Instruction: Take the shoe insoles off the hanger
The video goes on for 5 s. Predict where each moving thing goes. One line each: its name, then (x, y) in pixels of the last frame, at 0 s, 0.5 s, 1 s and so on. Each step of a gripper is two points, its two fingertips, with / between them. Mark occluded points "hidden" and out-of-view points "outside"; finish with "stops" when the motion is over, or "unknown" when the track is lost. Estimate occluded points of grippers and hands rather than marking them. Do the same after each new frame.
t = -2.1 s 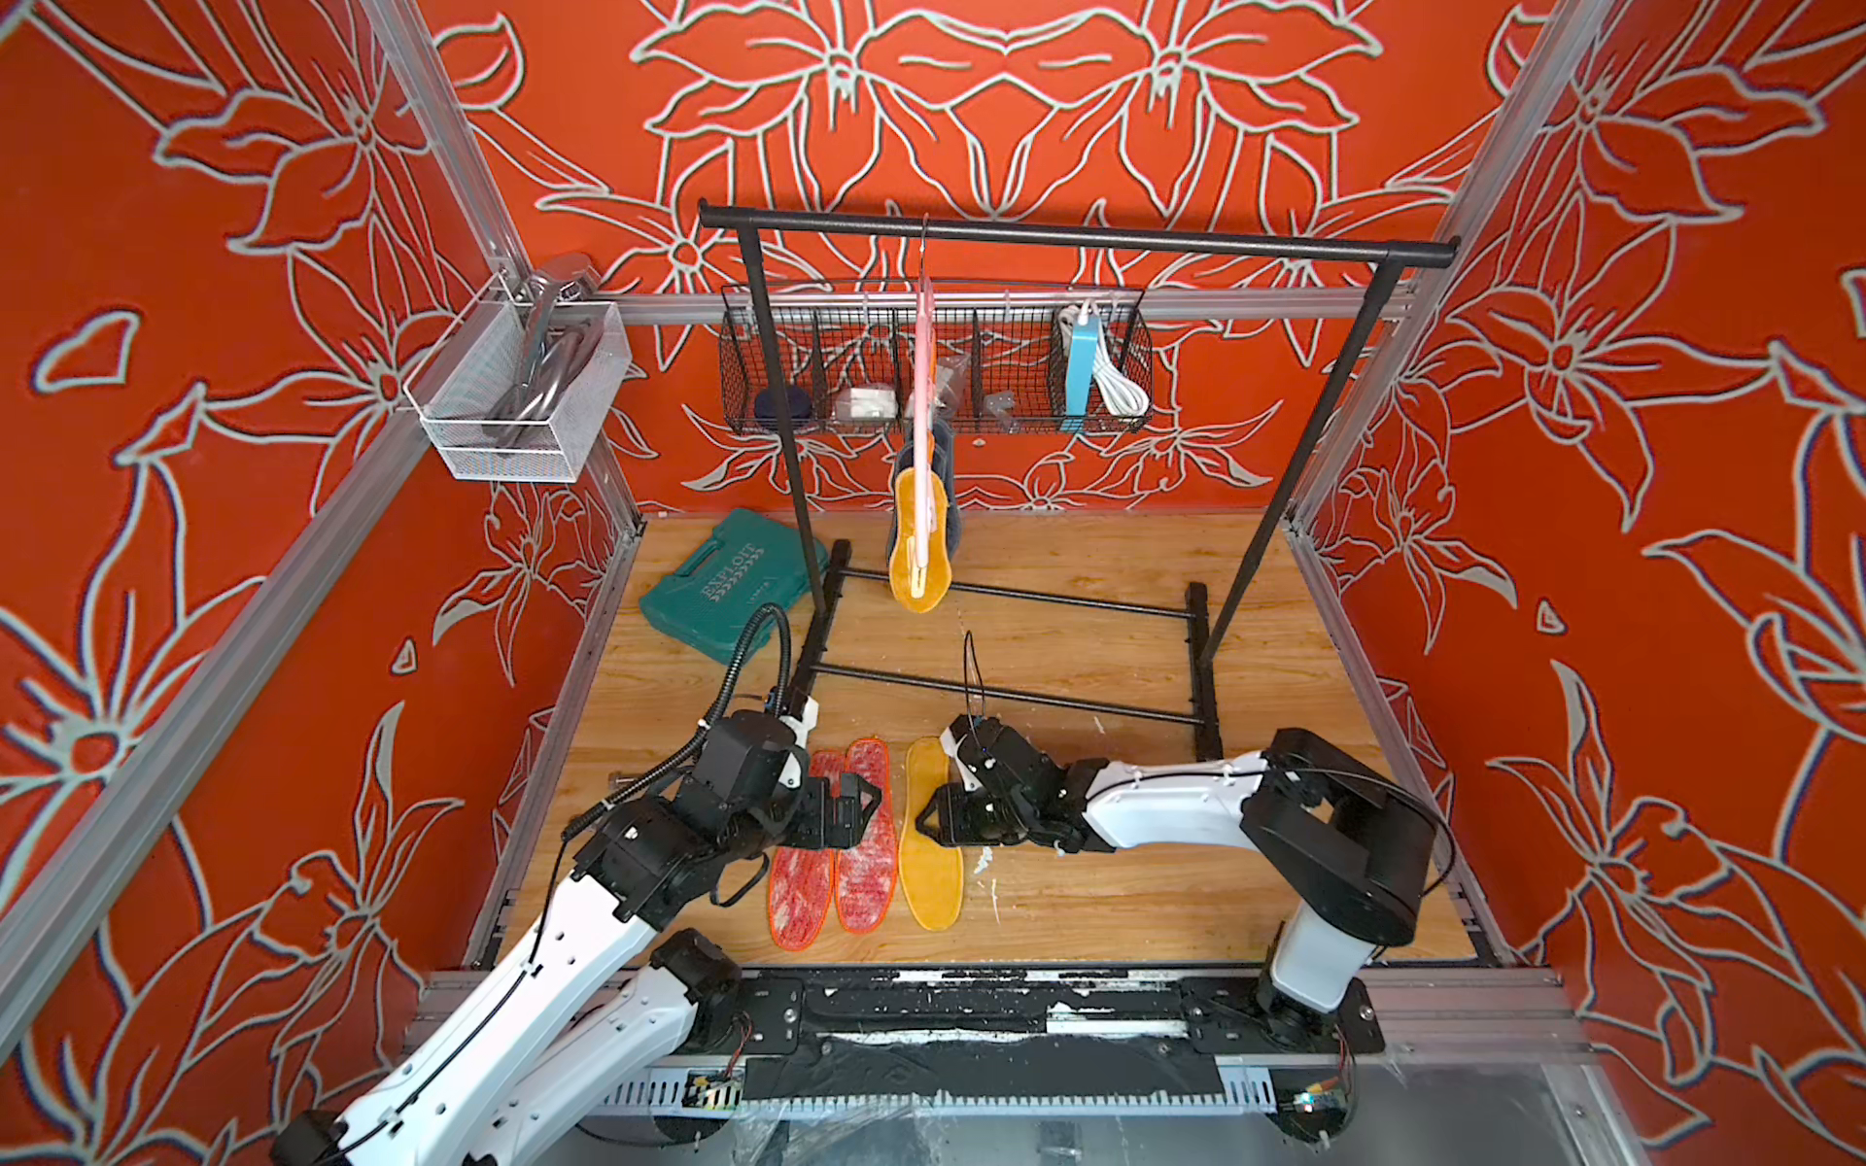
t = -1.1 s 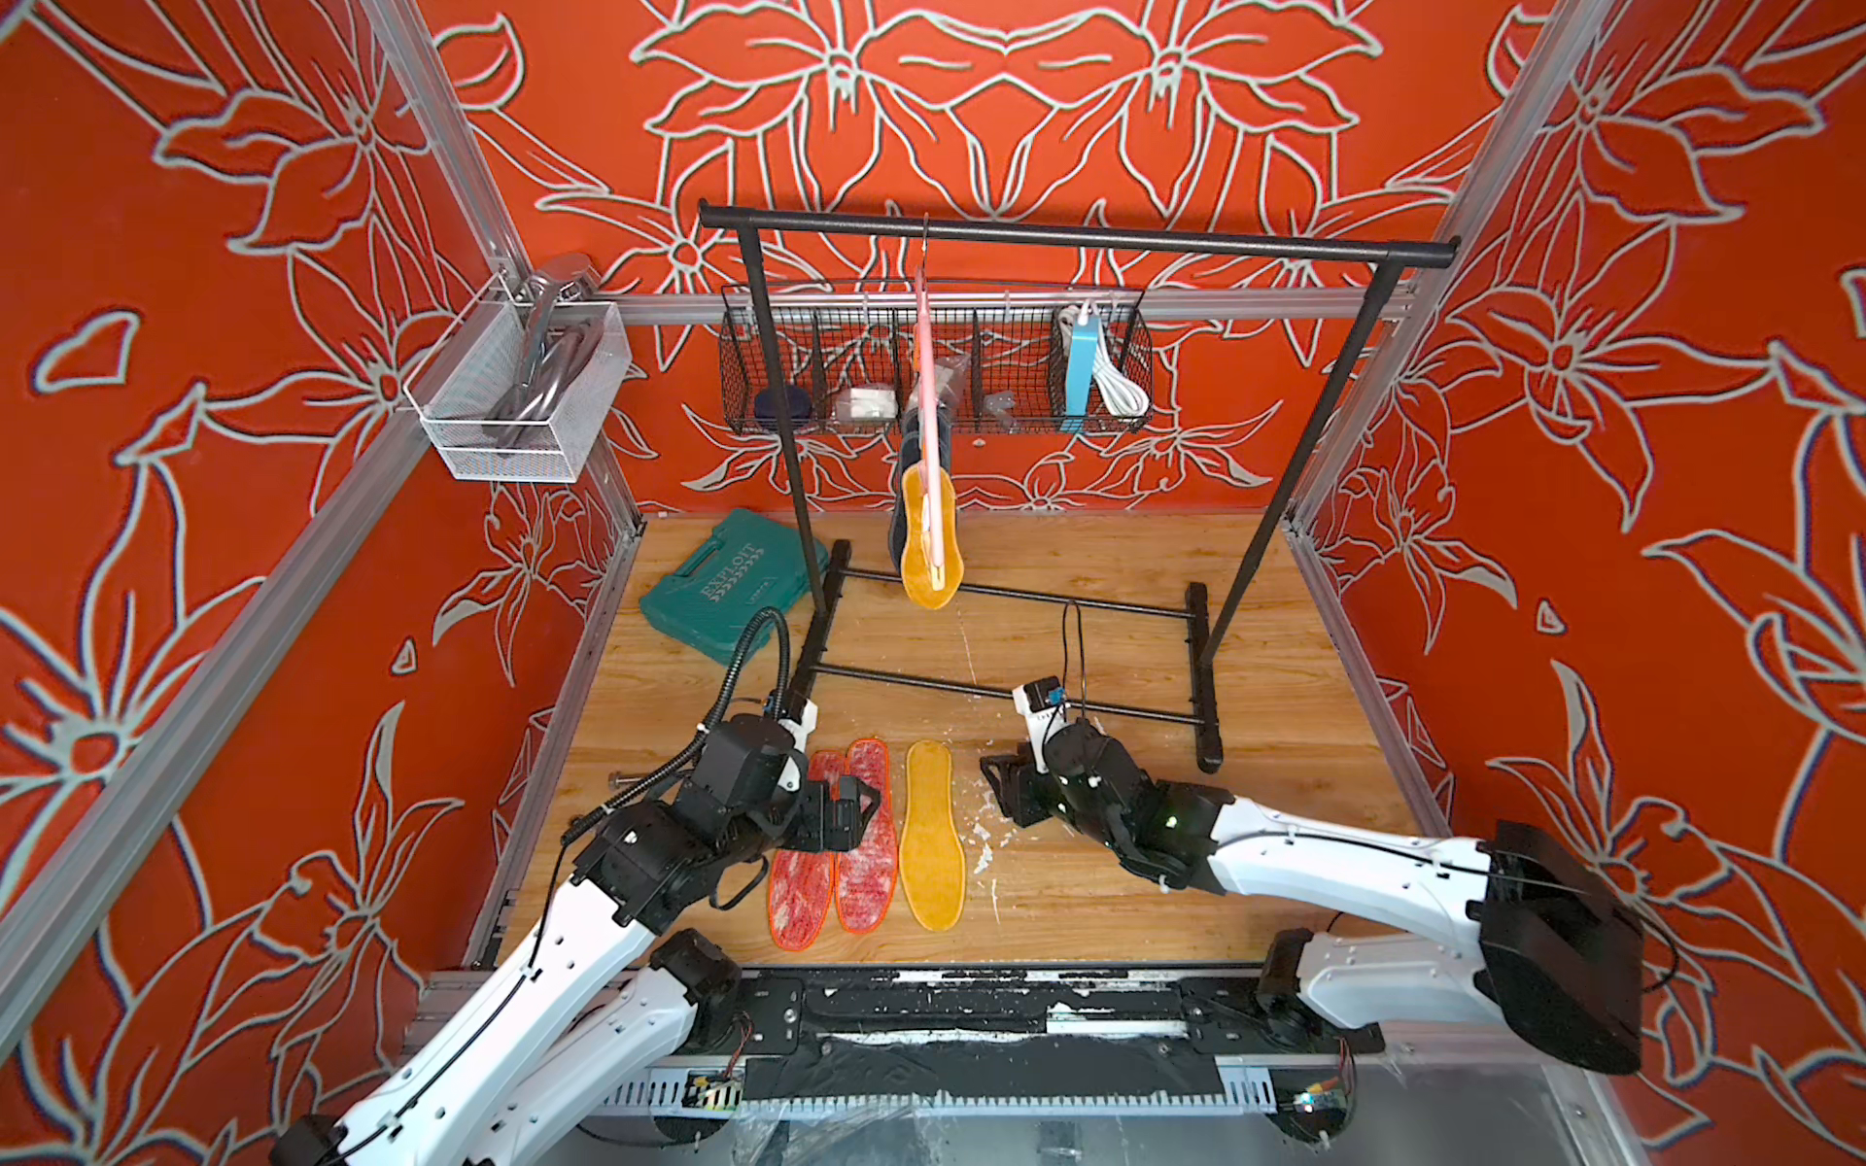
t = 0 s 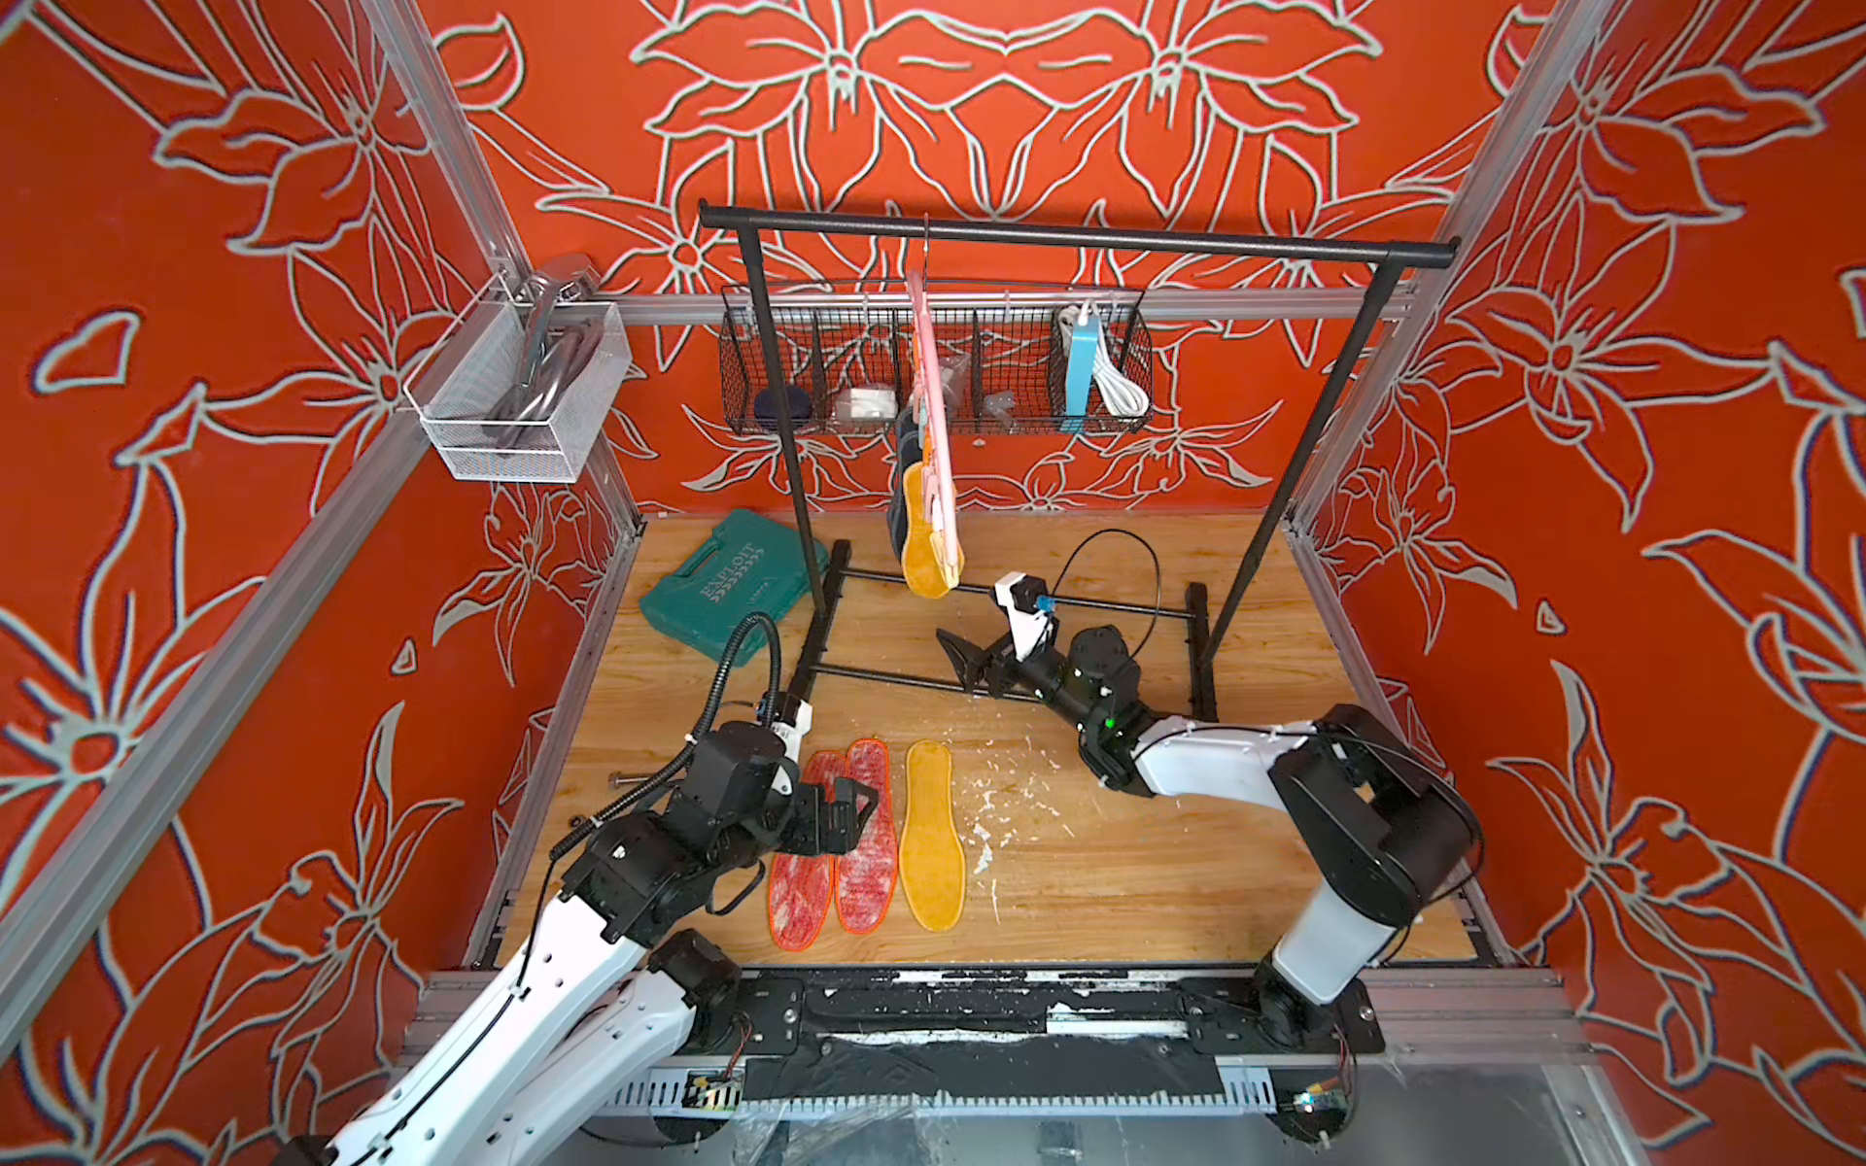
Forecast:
yellow insole: (927, 528) (920, 528) (909, 532) (922, 533) (945, 536) (982, 548) (1016, 576) (1017, 616) (992, 644) (980, 650) (978, 651)
dark grey insole: (913, 493) (920, 489) (918, 489) (928, 493) (936, 503) (942, 521) (995, 520) (1030, 528) (999, 549) stops
dark grey insole: (915, 472) (919, 468) (919, 468) (931, 472) (943, 481) (959, 498) (1014, 500) (1049, 510) (1009, 531) stops
pink clip hanger: (933, 426) (935, 426) (932, 426) (933, 426) (931, 424) (925, 417) (957, 410) (1000, 424) (1000, 434) stops
robot's left gripper: (794, 789)/(868, 795) (793, 789)/(867, 796) (793, 788)/(867, 795) (792, 787)/(865, 794) (792, 788)/(865, 795) (797, 787)/(869, 796) (860, 798)/(915, 818) (925, 790)/(960, 803) (943, 764)/(964, 777) (958, 741)/(969, 749) (968, 735)/(969, 736)
robot's right gripper: (939, 631)/(989, 594) (907, 601)/(948, 559) (889, 587)/(912, 561) (911, 597)/(913, 595) (937, 595)/(938, 594) (981, 610)/(982, 609) (1017, 634)/(1018, 633) (1012, 688)/(1012, 687) (991, 720)/(992, 719) (976, 726)/(976, 725) (975, 722)/(977, 715)

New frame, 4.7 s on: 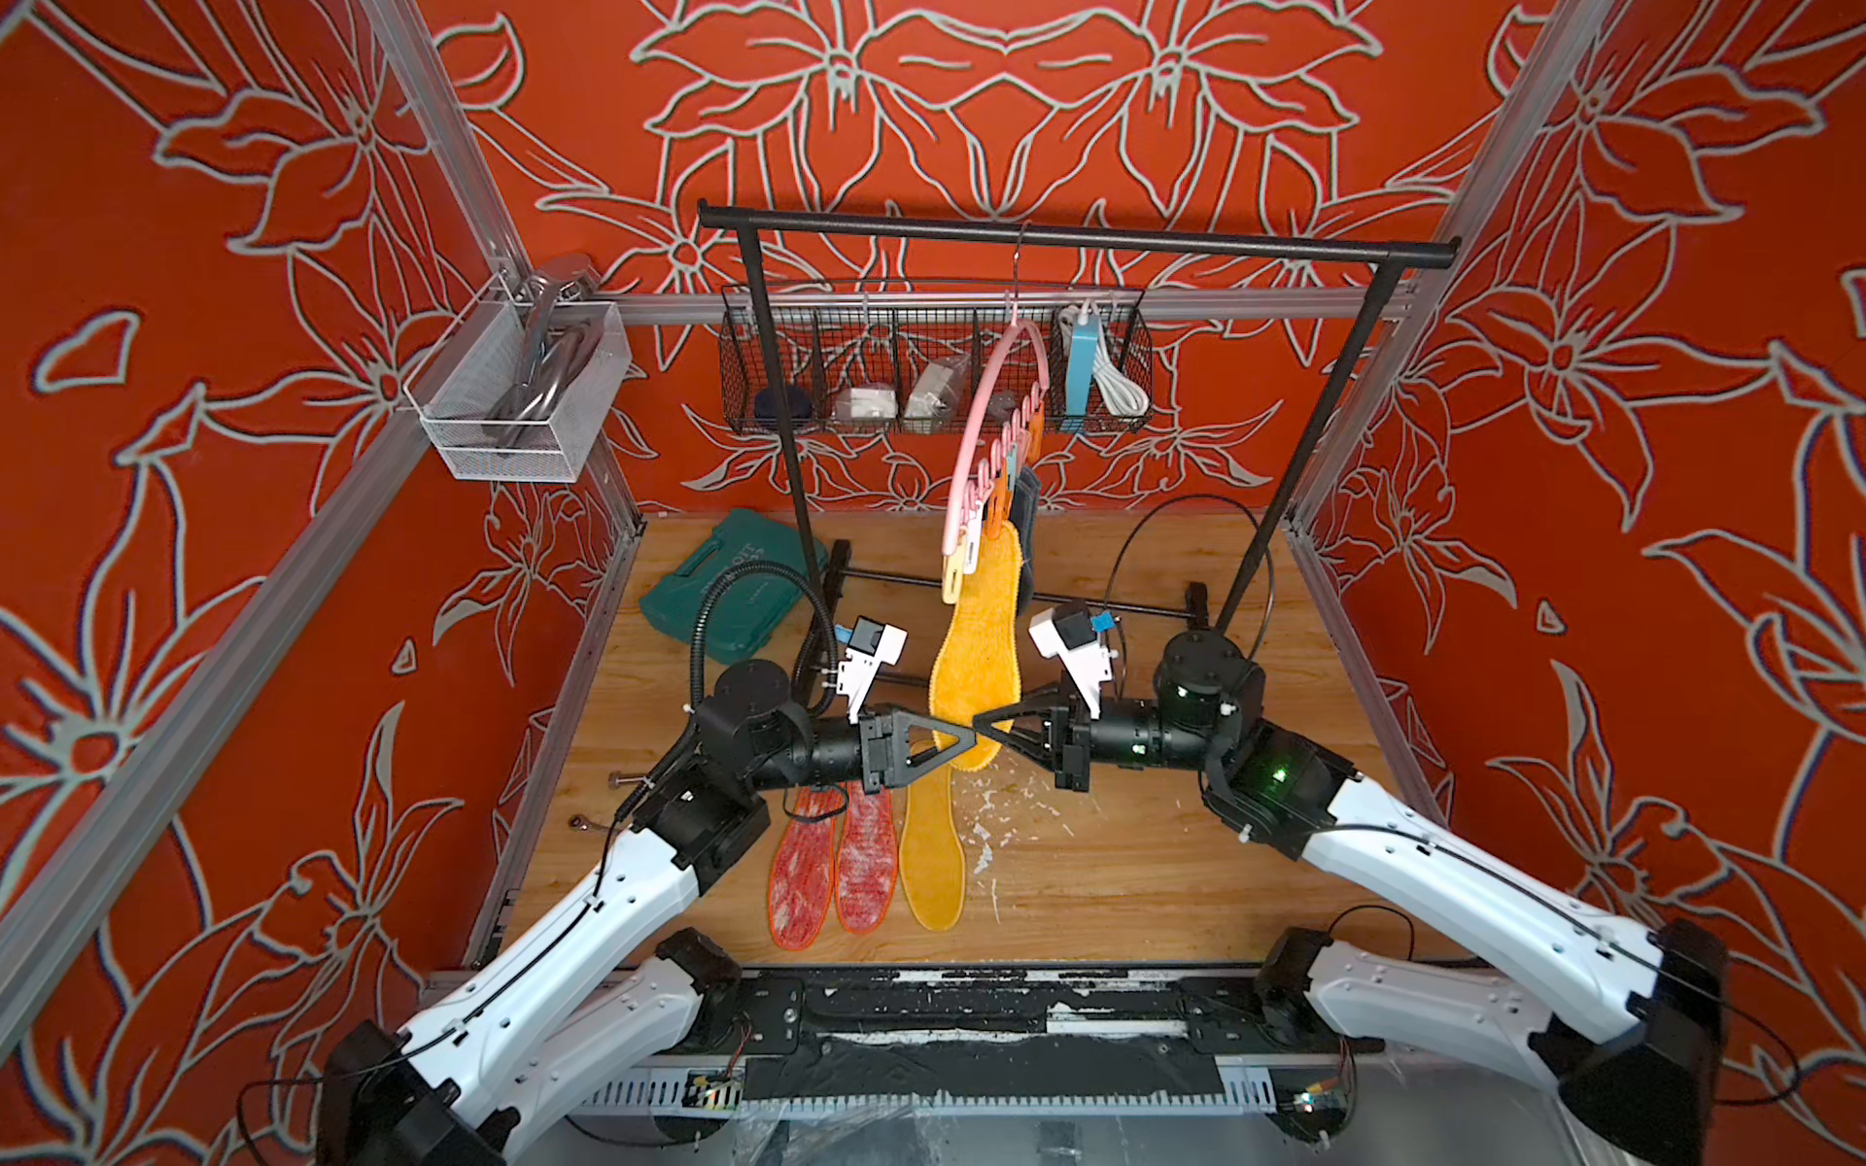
yellow insole: (977, 650) (978, 652) (980, 654) (971, 665) (964, 674) (960, 700) (945, 733) (938, 740) (943, 740) (967, 756) (985, 758)
pink clip hanger: (997, 446) (997, 444) (997, 443) (988, 446) (976, 451) (962, 442) (983, 429) (979, 426) (972, 426) (984, 412) (965, 423)
robot's left gripper: (966, 735)/(969, 738) (968, 735)/(969, 736) (969, 744)/(969, 745) (960, 760)/(961, 761) (956, 771)/(957, 773) (954, 788)/(955, 789) (940, 819)/(941, 820) (933, 820)/(934, 821) (937, 822)/(938, 823) (954, 842)/(955, 844) (976, 844)/(977, 846)
robot's right gripper: (975, 725)/(975, 723) (976, 715)/(987, 699) (978, 637)/(996, 630) (977, 564)/(989, 564) (966, 524)/(975, 526) (952, 511)/(957, 514) (964, 508)/(979, 510) (1011, 566)/(1040, 562) (1050, 674)/(1079, 655) (1030, 751)/(1038, 739) (987, 771)/(991, 762)

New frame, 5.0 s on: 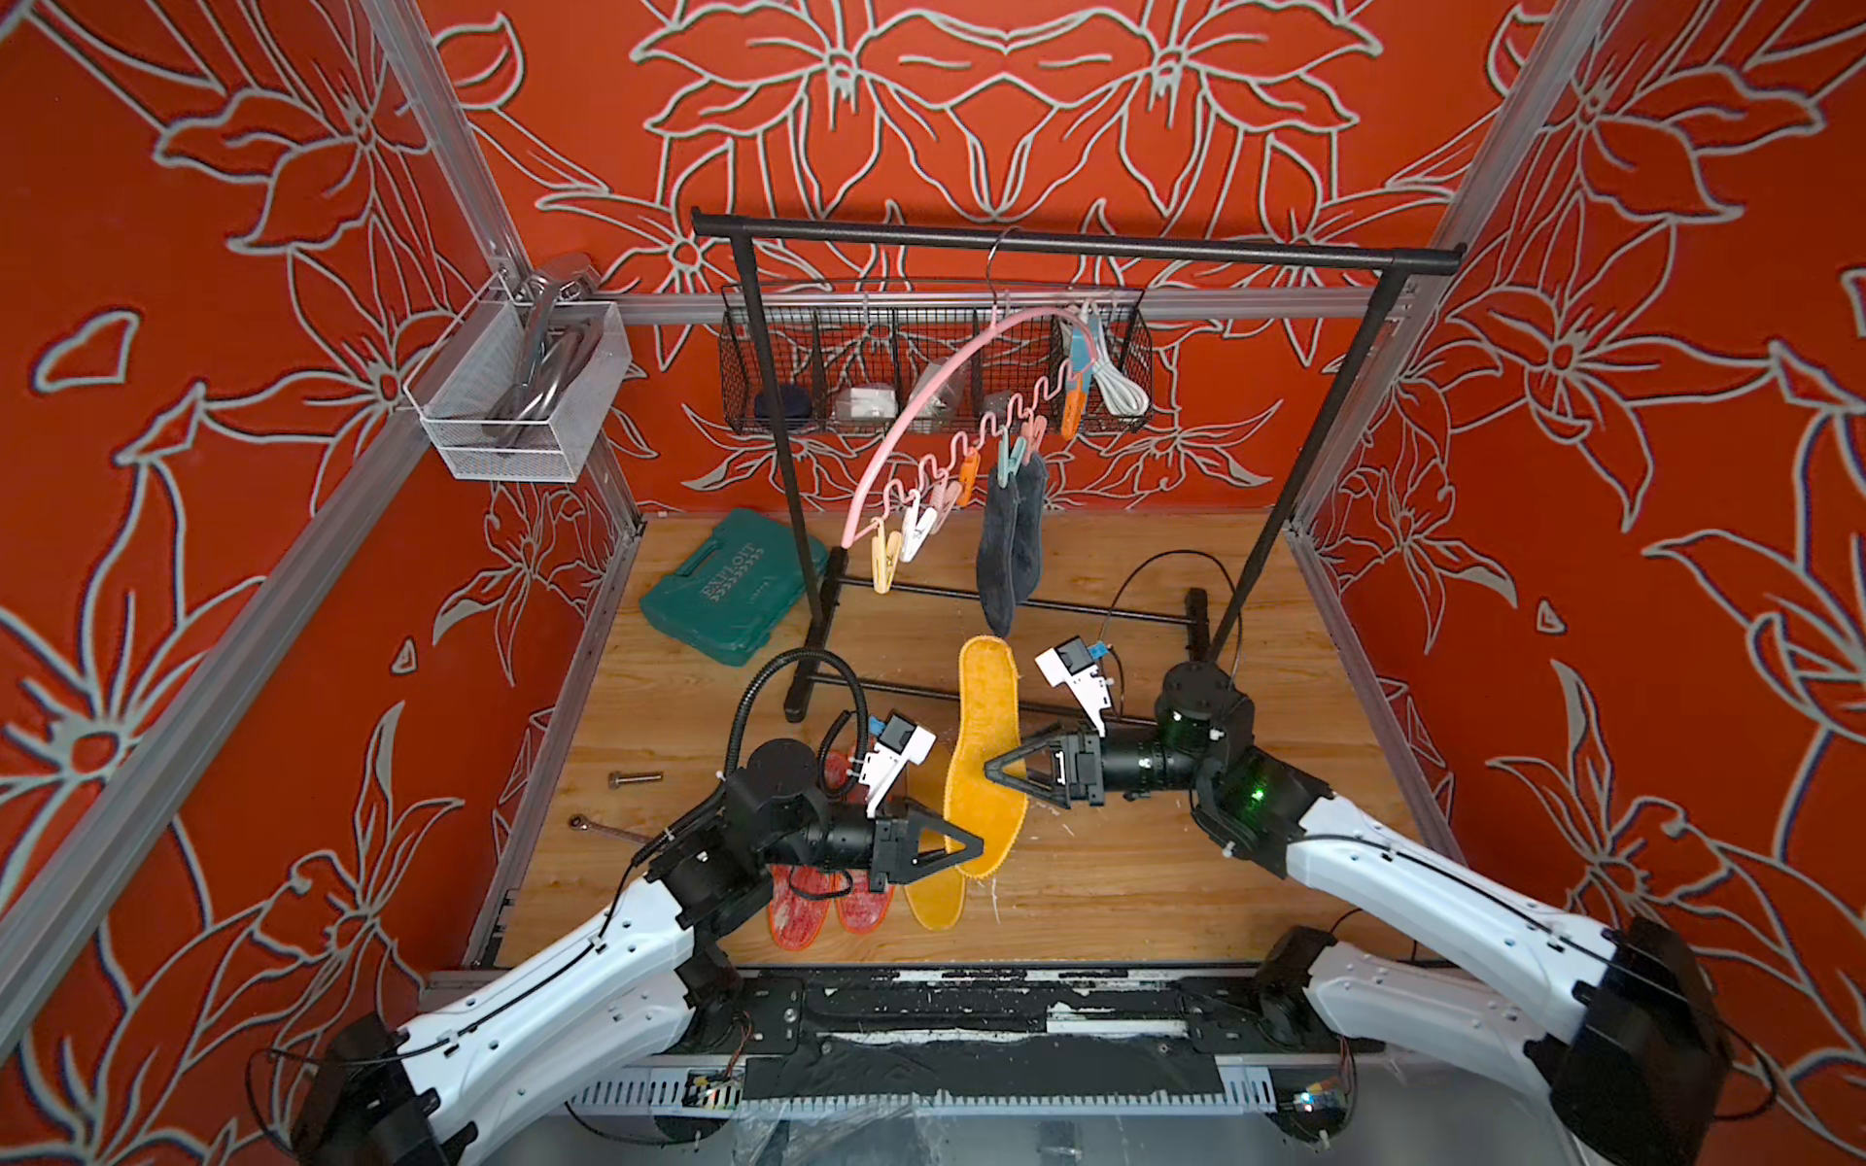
yellow insole: (985, 758) (1001, 758) (1021, 788) (1025, 832) (993, 842) stops
dark grey insole: (1000, 551) (1000, 515) (996, 546) (996, 530) (1004, 535) (990, 535) (992, 517) (992, 540) (983, 513) (985, 528) (971, 516)
dark grey insole: (1026, 528) (1029, 499) (1029, 527) (1029, 514) (1032, 516) (1011, 517) (1012, 501) (1009, 517) (997, 496) (985, 507) (971, 498)
robot's left gripper: (976, 844)/(977, 846) (985, 841)/(986, 843) (963, 813)/(985, 840) (875, 738)/(931, 761) (813, 724)/(883, 730) (798, 734)/(868, 737) (794, 740)/(862, 743) (803, 739)/(869, 746) (810, 741)/(875, 752) stops
robot's right gripper: (987, 771)/(991, 762) (982, 782)/(986, 778) (1010, 799)/(1011, 799) (1019, 853)/(1021, 853) (982, 869)/(984, 869) (967, 857)/(984, 855) (997, 839)/(1023, 836) (1024, 771)/(1065, 758) (1058, 712)/(1124, 685) (1008, 632)/(1068, 592) (982, 581)/(1026, 531)

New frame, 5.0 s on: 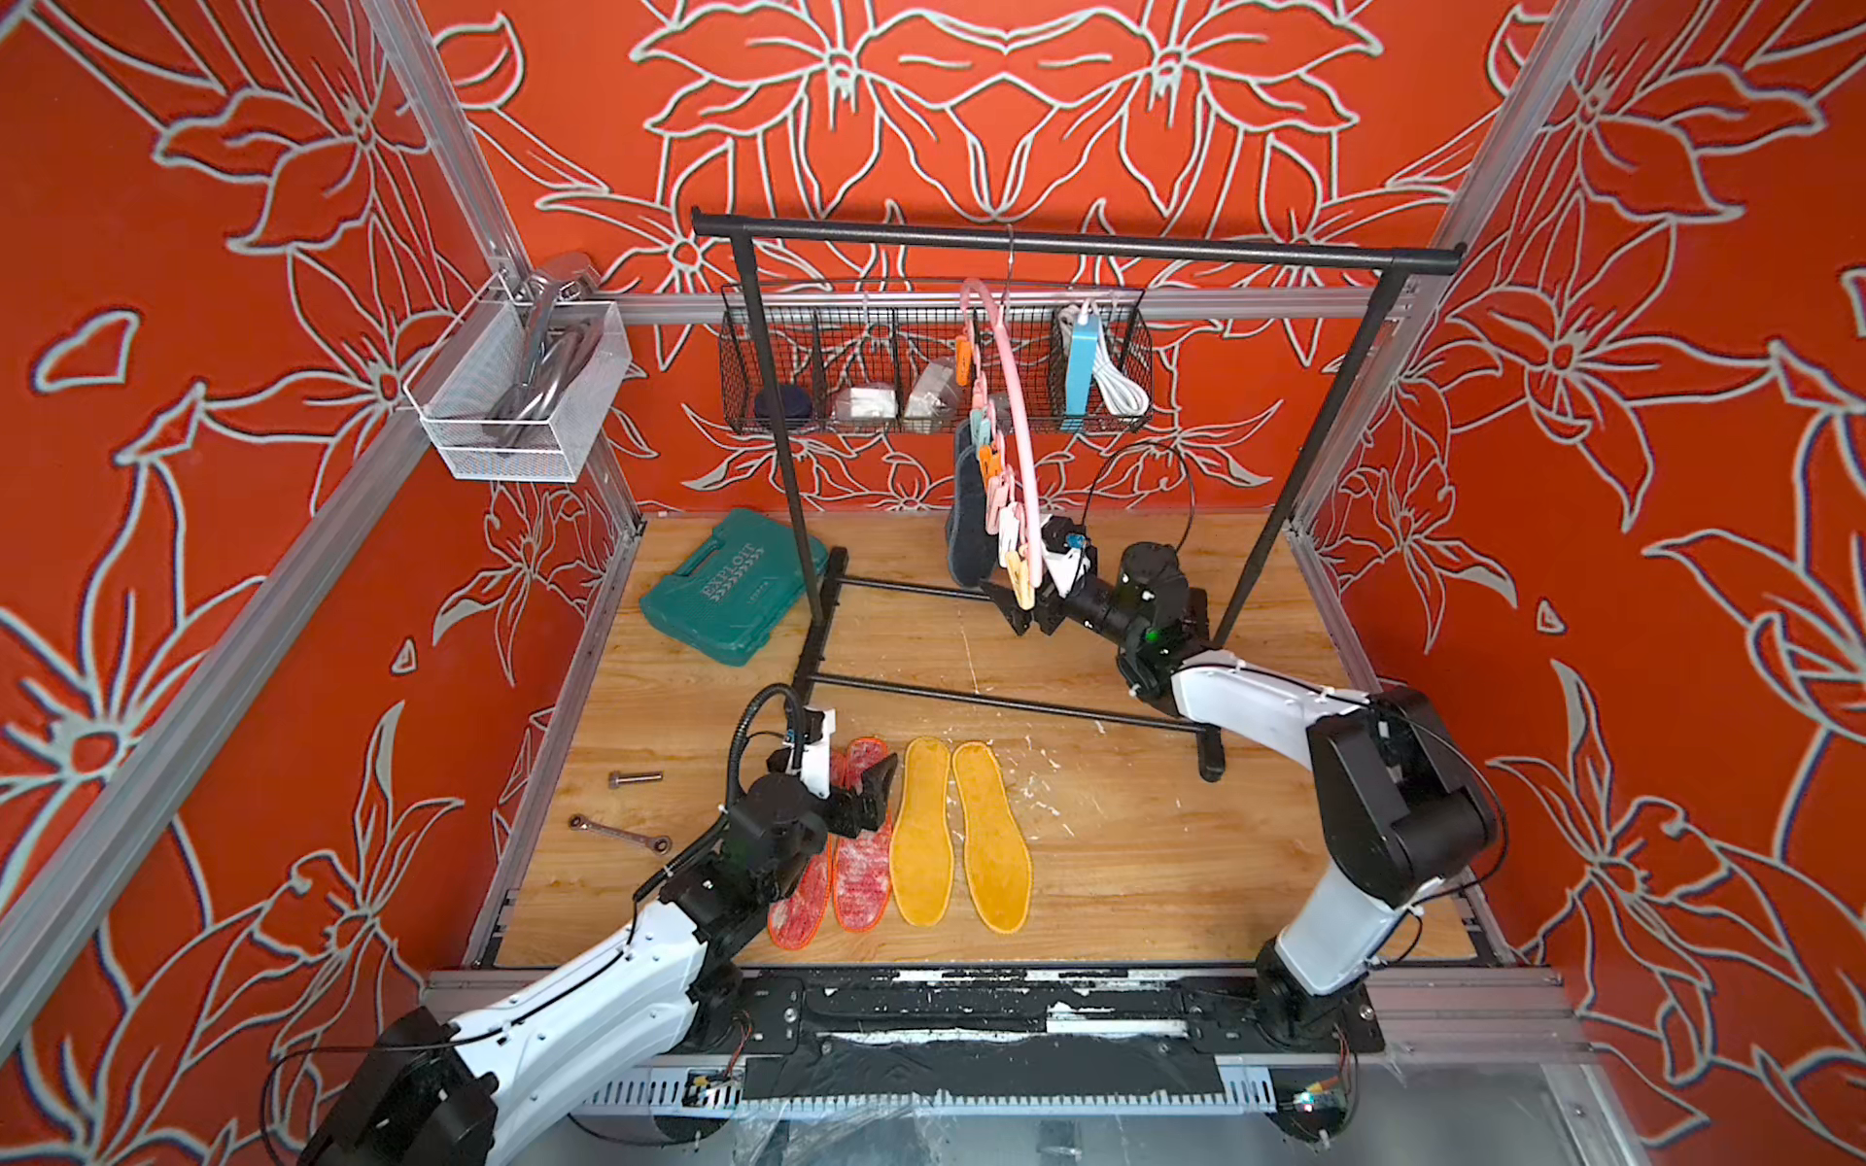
dark grey insole: (971, 516) (969, 527) (962, 536) (973, 535) (1022, 536) (1070, 558) (1054, 584) (1033, 605) (1024, 617) (1018, 628) (1021, 635)
dark grey insole: (971, 498) (962, 506) (958, 507) (976, 500) (1023, 505) (1081, 521) (1049, 503) (1076, 544) (1063, 556) stops
robot's left gripper: (823, 742)/(887, 757) (823, 738)/(888, 754) (821, 732)/(886, 749) (819, 727)/(884, 745) (819, 734)/(883, 754) (875, 739)/(930, 766) (975, 688)/(1019, 733) (996, 672)/(1038, 719) (1010, 685)/(1024, 704) (1025, 713)/(1026, 716) (1023, 723)/(1024, 726)
robot's right gripper: (982, 581)/(1026, 531) (960, 564)/(989, 517) (958, 566)/(964, 547) (975, 554)/(976, 554) (1030, 540)/(1031, 539) (1075, 559)/(1076, 559) (1058, 580)/(1059, 579) (1033, 610)/(1033, 610) (1024, 633)/(1025, 632) (1032, 625)/(1050, 615) (1030, 573)/(1061, 564)

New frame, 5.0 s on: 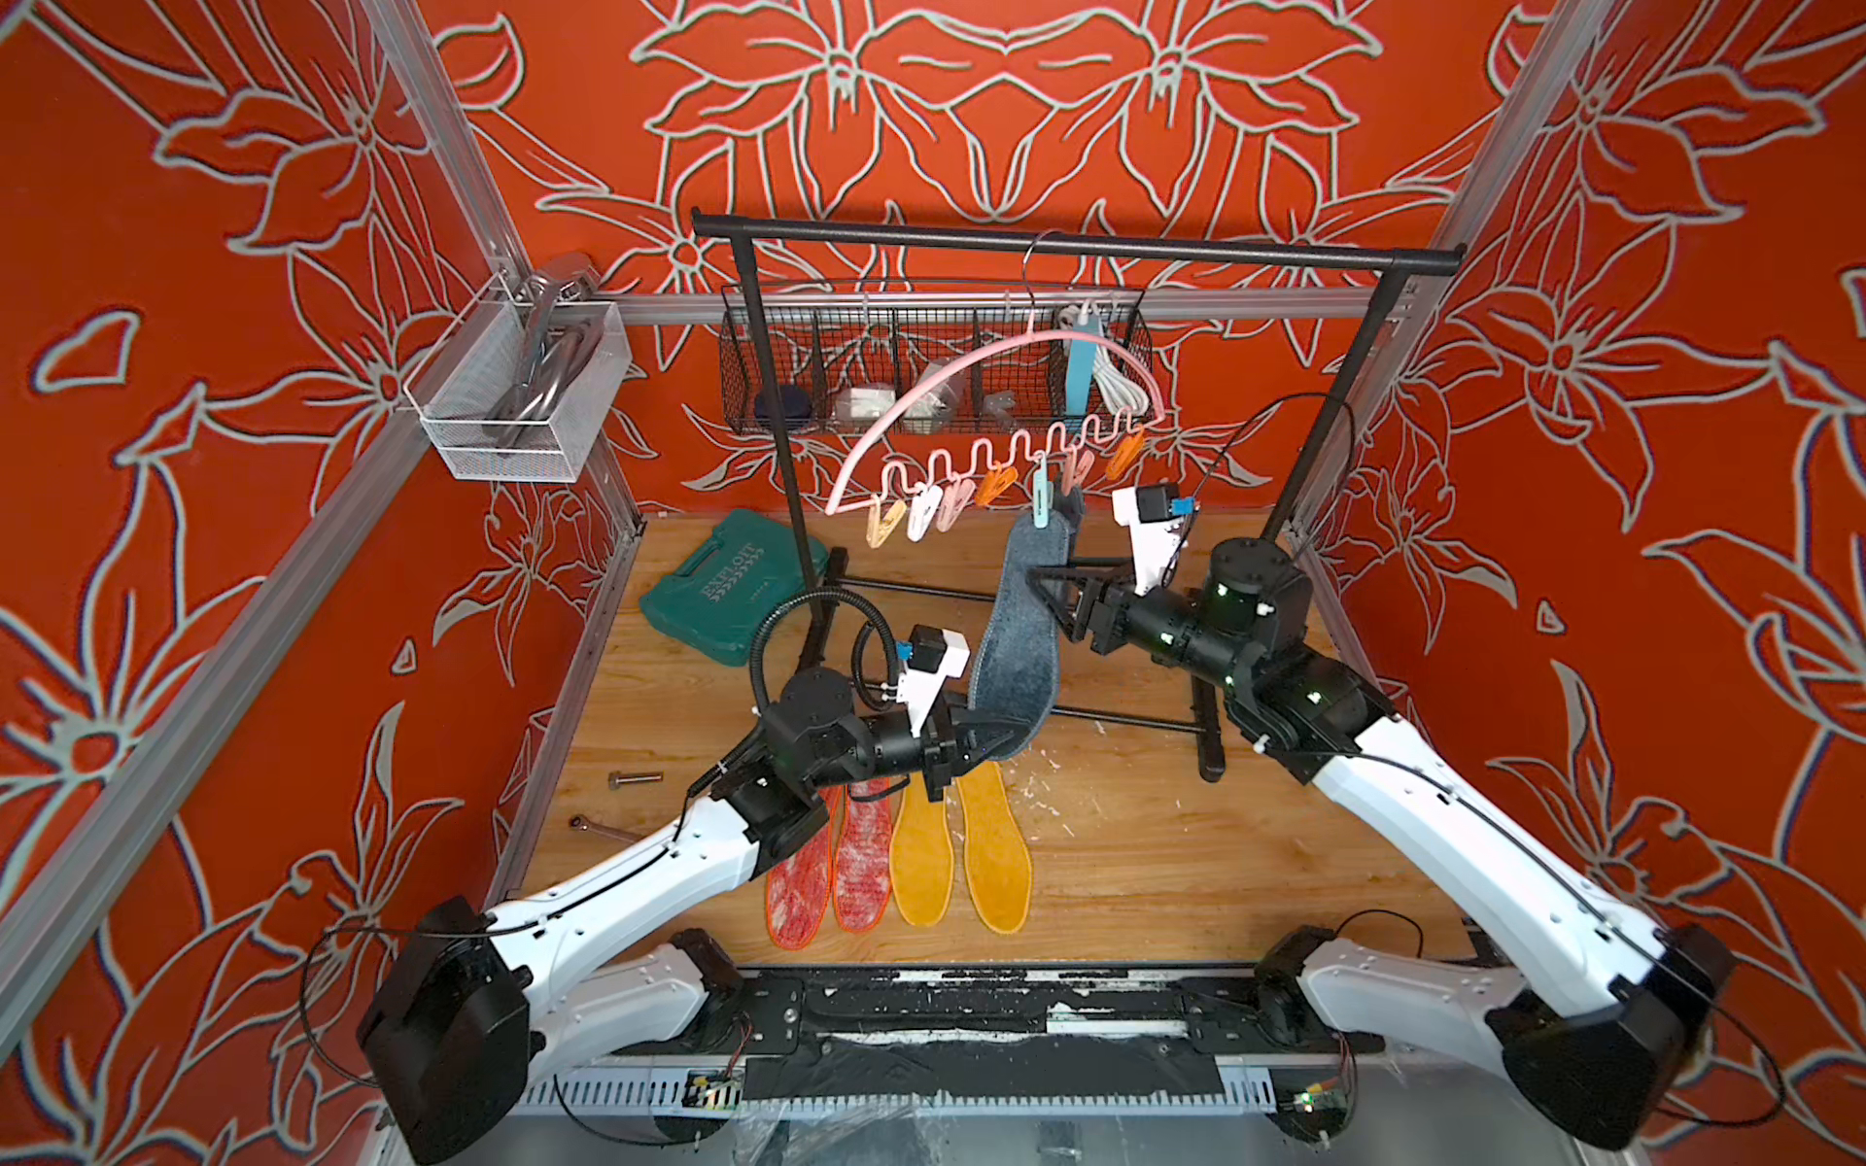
dark grey insole: (1021, 635) (1018, 656) (1015, 670) (1019, 685) (1023, 700) (1026, 702) (1035, 708) (1050, 722) (1063, 732) (1076, 755) (1082, 845)
dark grey insole: (1053, 563) (1026, 580) (1082, 580) (1082, 557) (1082, 533) (1061, 508) (1041, 554) (1025, 490) (1028, 490) (1015, 496) (1023, 513)
pink clip hanger: (997, 426) (1003, 434) (997, 434) (1010, 431) (1023, 429) (1021, 426) (1023, 429) (1028, 437) stops
robot's left gripper: (1023, 723)/(1024, 726) (1019, 747)/(1020, 750) (1016, 766)/(1017, 769) (1009, 784)/(1010, 788) (1000, 782)/(1001, 786) (998, 784)/(1000, 787) (1007, 794)/(1008, 798) (1015, 808)/(1016, 811) (1021, 803)/(1023, 814) (984, 764)/(1011, 798) (899, 721)/(955, 750)
robot's right gripper: (1030, 573)/(1061, 564) (1022, 538)/(1051, 534) (1027, 500)/(1045, 498) (1026, 494)/(1038, 493) (1034, 522)/(1060, 519) (1095, 618)/(1122, 610) (1072, 744)/(1090, 707) (1048, 755)/(1064, 711) (1052, 724)/(1053, 722) (1063, 752)/(1064, 752) (1070, 821)/(1071, 820)

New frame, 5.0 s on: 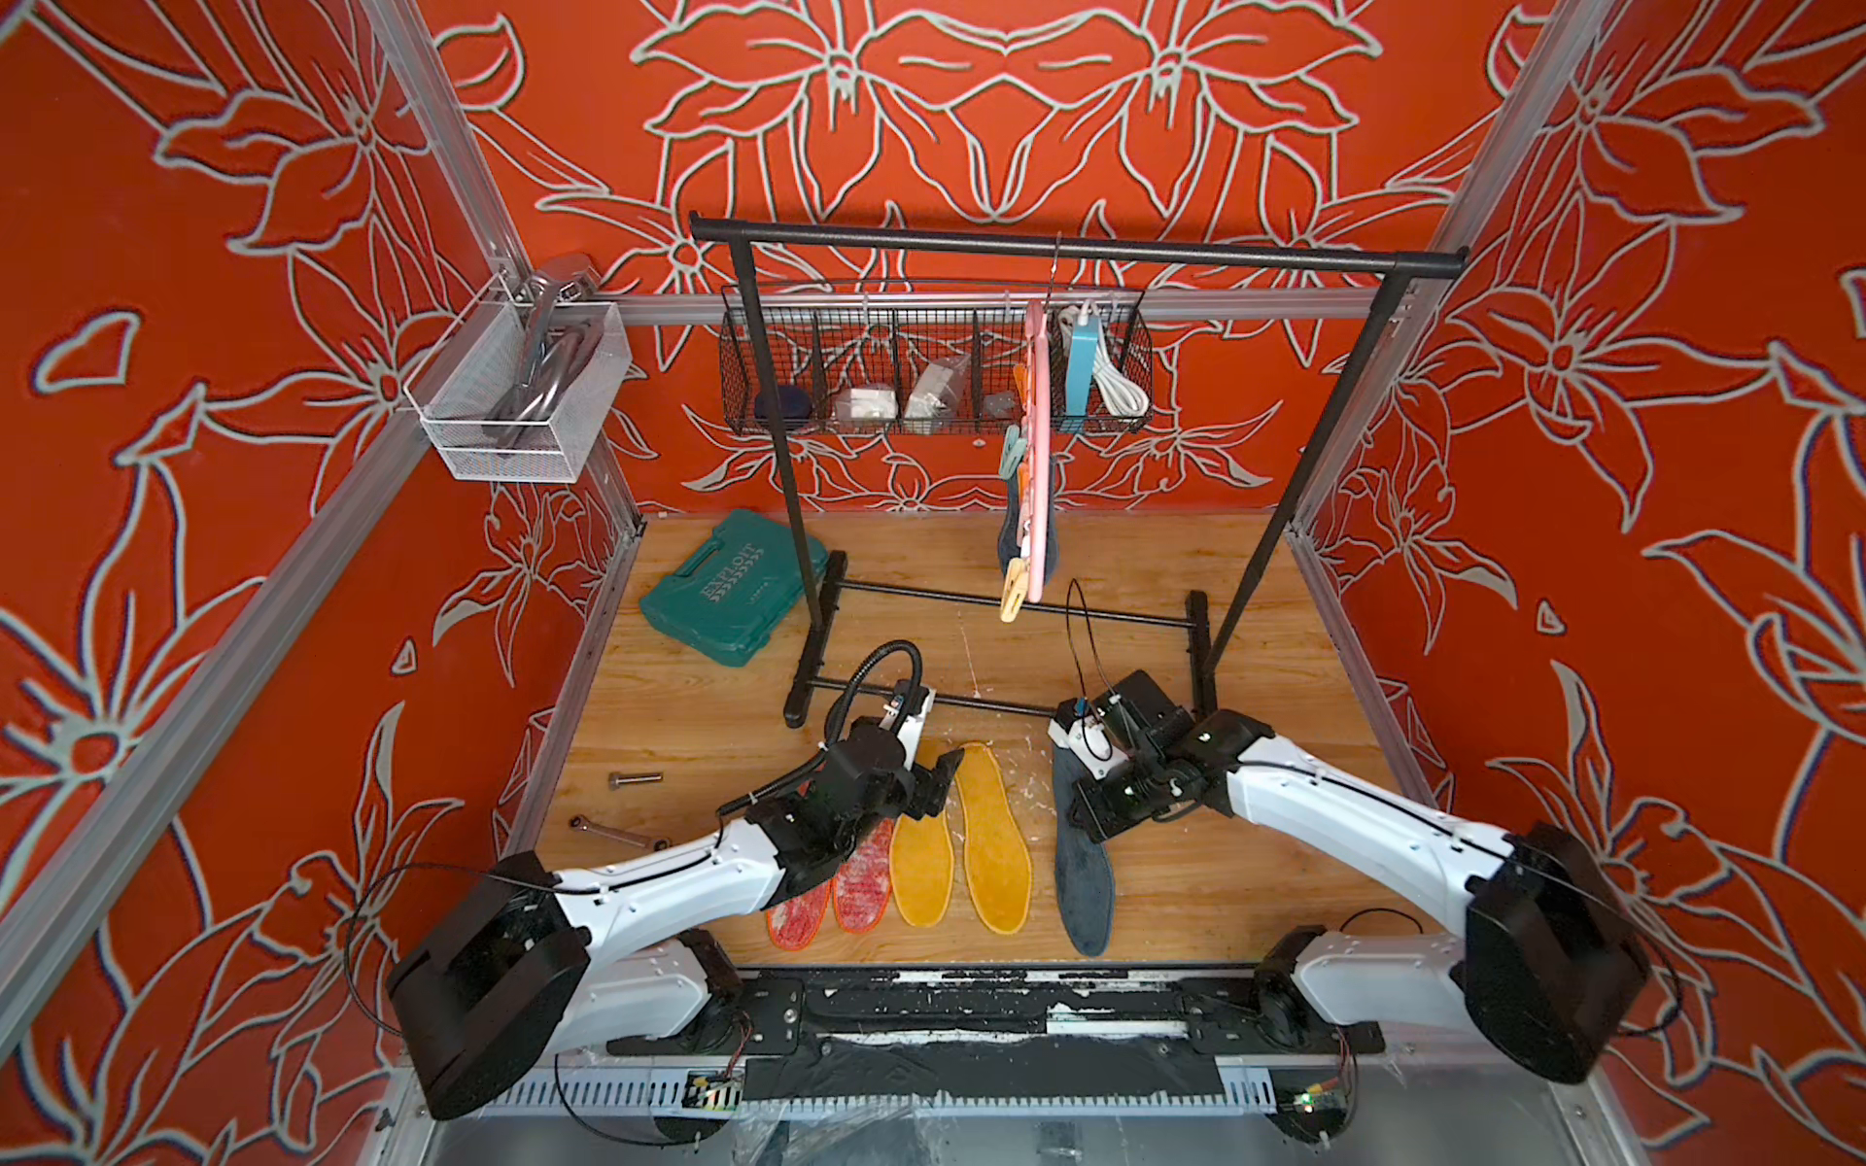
robot's right gripper: (1070, 821)/(1071, 820) (1057, 830)/(1062, 828) (1046, 821)/(1062, 815) (1060, 787)/(1091, 779) (1092, 762)/(1131, 746) (1053, 726)/(1114, 690) (1028, 635)/(1084, 600) (1015, 597)/(1068, 564) (1000, 545)/(1040, 511) (990, 539)/(995, 530) (1028, 525)/(1029, 524)

